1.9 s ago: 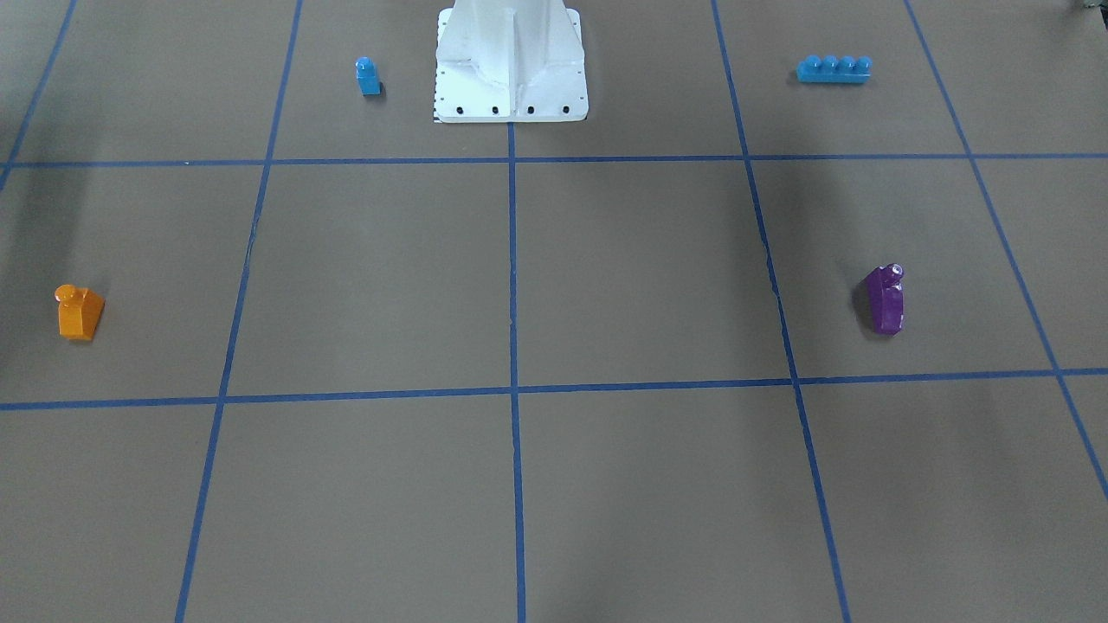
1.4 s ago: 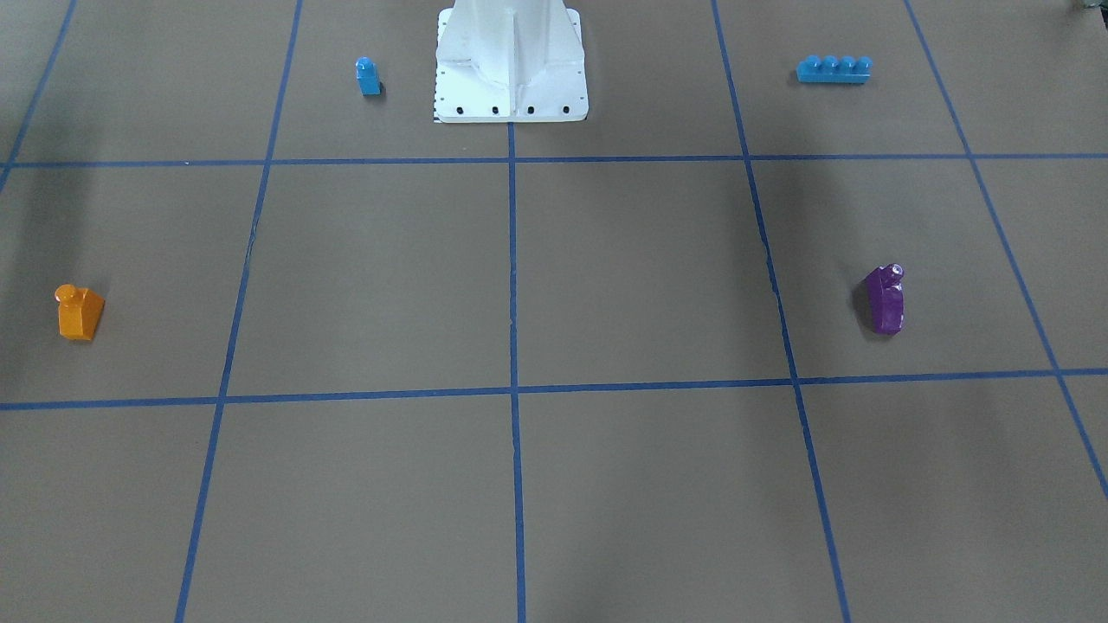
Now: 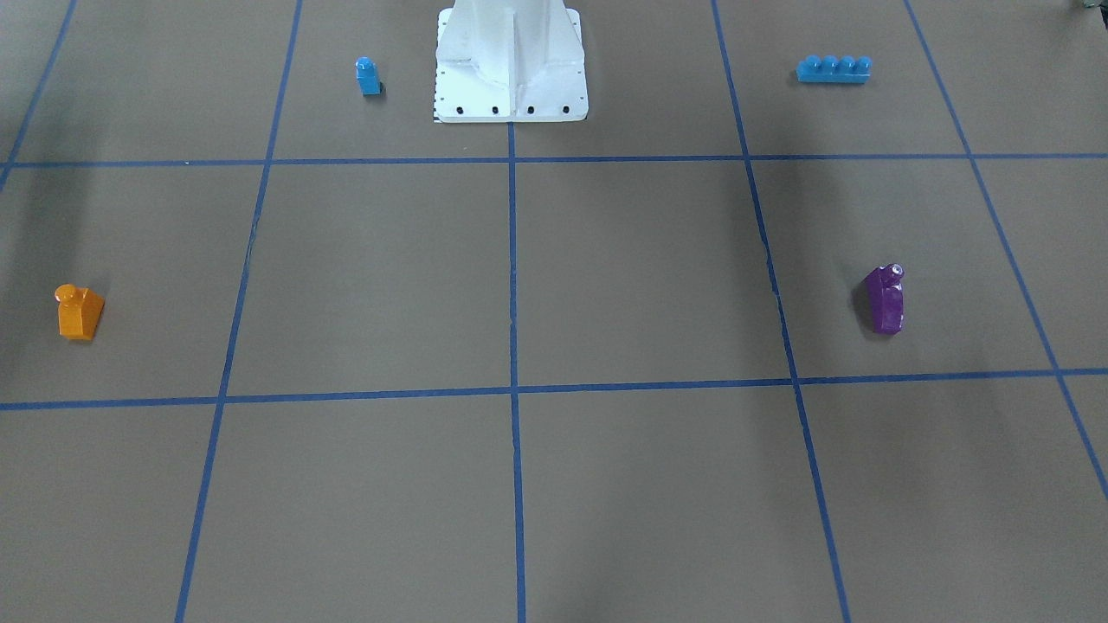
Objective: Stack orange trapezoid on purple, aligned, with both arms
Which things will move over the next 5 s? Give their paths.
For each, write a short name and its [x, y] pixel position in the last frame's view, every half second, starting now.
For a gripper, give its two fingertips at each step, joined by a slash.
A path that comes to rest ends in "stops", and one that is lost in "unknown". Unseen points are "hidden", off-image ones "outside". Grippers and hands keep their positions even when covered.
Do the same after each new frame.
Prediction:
purple trapezoid block: [885, 299] [885, 299] [885, 299] [885, 299] [885, 299] [879, 303] [869, 310] [846, 314] [684, 291] [579, 278] [502, 270]
robot's left gripper: outside outside/[1091, 191] [1050, 219]/[994, 210] [981, 235]/[924, 228] [922, 260]/[867, 253] [903, 275]/[851, 268] [876, 283]/[854, 280] [851, 294]/[829, 291] [695, 272]/[674, 271] [550, 236]/[528, 235] [510, 239]/[488, 239]

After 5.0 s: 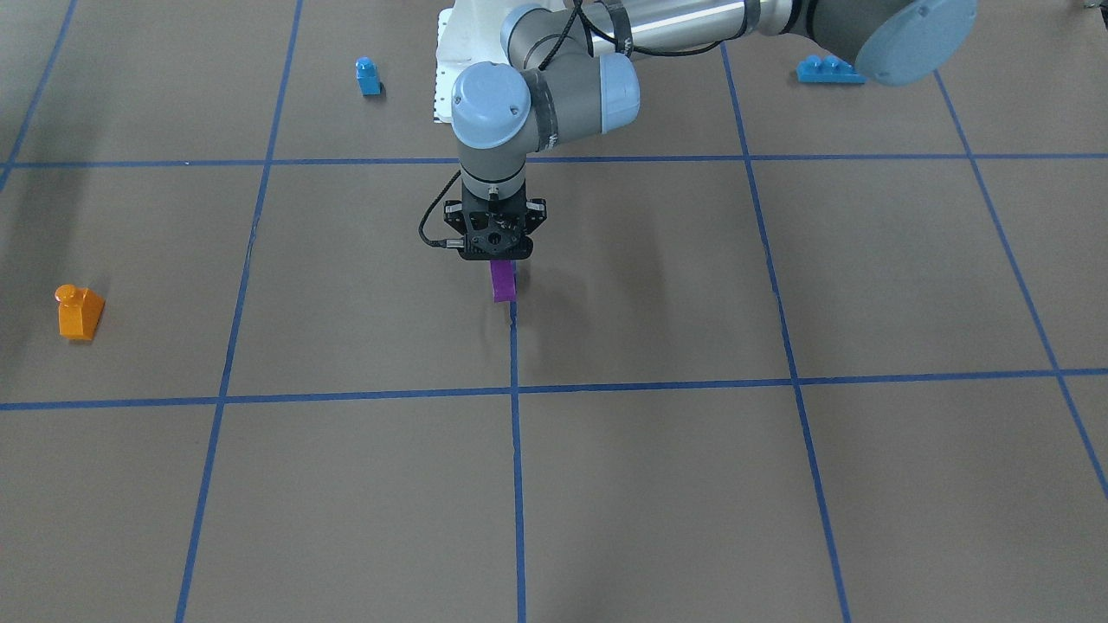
orange trapezoid block: [78, 313] [78, 313] [78, 313] [78, 313] [78, 313] [78, 313] [78, 313] [83, 314] [90, 314] [97, 315] [100, 313]
robot's left gripper: [510, 239]/[488, 239] [515, 246]/[494, 245] [517, 248]/[496, 248] [520, 250]/[499, 250] [523, 252]/[495, 251] [543, 252]/[484, 251] [545, 250]/[485, 249] [545, 249]/[485, 248] [547, 249]/[486, 248] [552, 249]/[492, 248] [571, 248]/[511, 247]
robot's right gripper: outside outside outside outside outside [15, 239]/outside [76, 278]/[10, 282] [101, 298]/[38, 302] [123, 310]/[65, 314] [118, 316]/[83, 318] [109, 311]/[85, 313]

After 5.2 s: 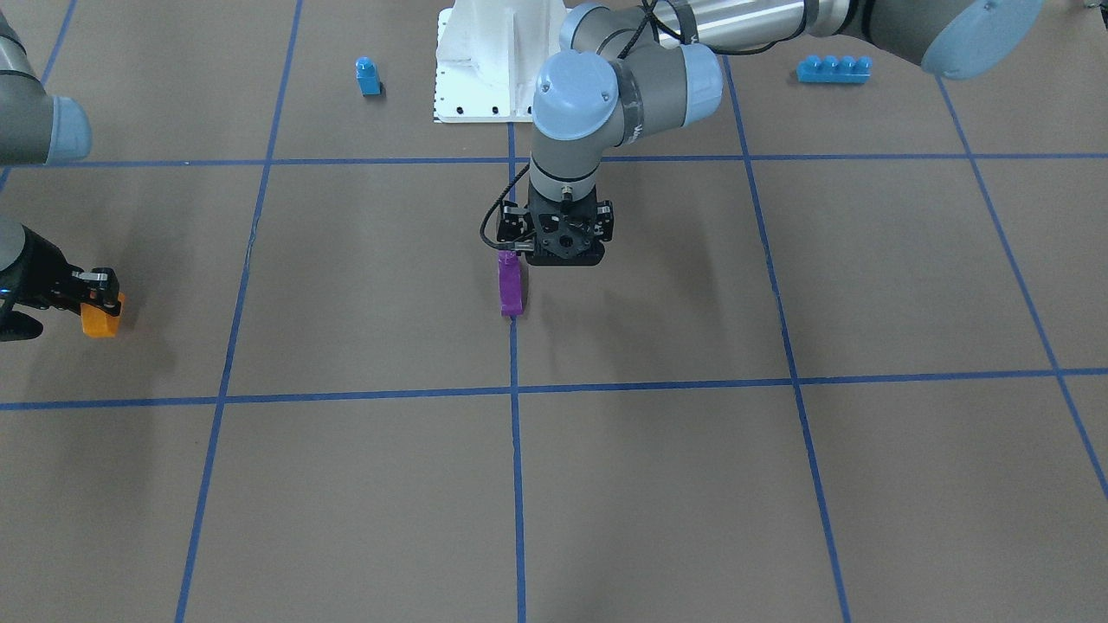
orange trapezoid block: [100, 311] [265, 302] [362, 282] [451, 260] [506, 249] stops
robot's left gripper: [590, 250]/[530, 249] [686, 240]/[626, 234] [740, 234]/[680, 229] stops
robot's right gripper: [125, 314]/[100, 315] [272, 304]/[247, 306] [441, 260]/[416, 263] [508, 251]/[484, 253] [518, 251]/[495, 253] stops

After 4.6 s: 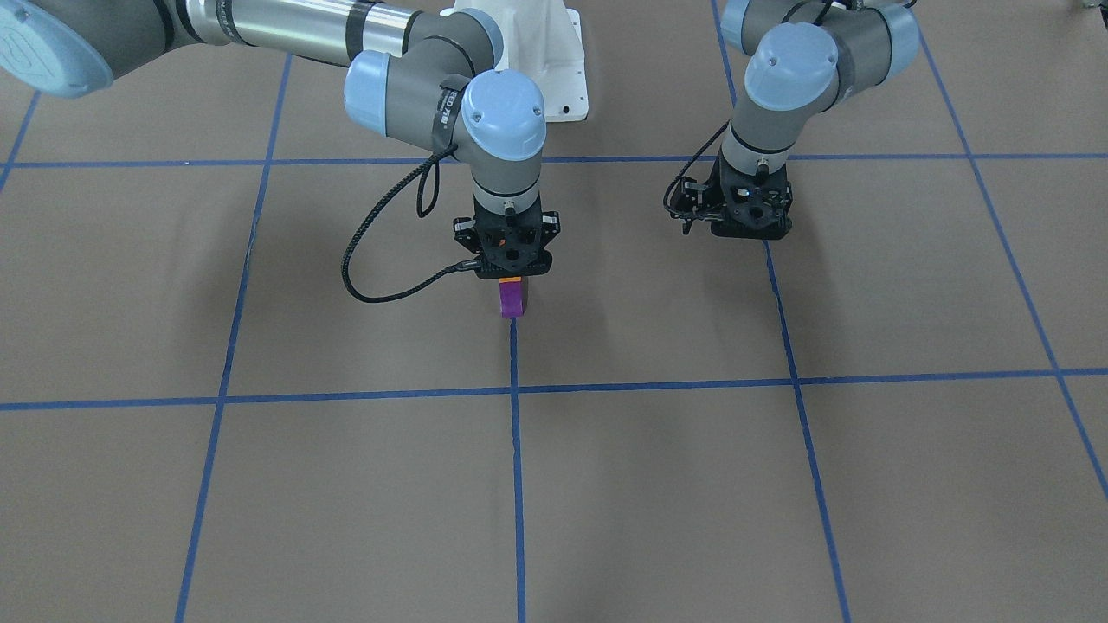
robot's left gripper: [748, 233]/[689, 229] [748, 233]/[688, 229] [747, 233]/[688, 228] [746, 232]/[686, 228] [746, 232]/[687, 228] [745, 232]/[686, 227] [744, 232]/[685, 227] [780, 237]/[719, 230] [900, 241]/[833, 229] [1070, 222]/[1001, 207] outside/[1083, 188]
robot's right gripper: [519, 260]/[496, 262] [519, 258]/[497, 260] [521, 256]/[498, 258] [521, 256]/[499, 258] [520, 257]/[498, 258] [522, 257]/[491, 258] [509, 248]/[446, 251] [336, 250]/[269, 251] [124, 256]/[47, 265] outside outside

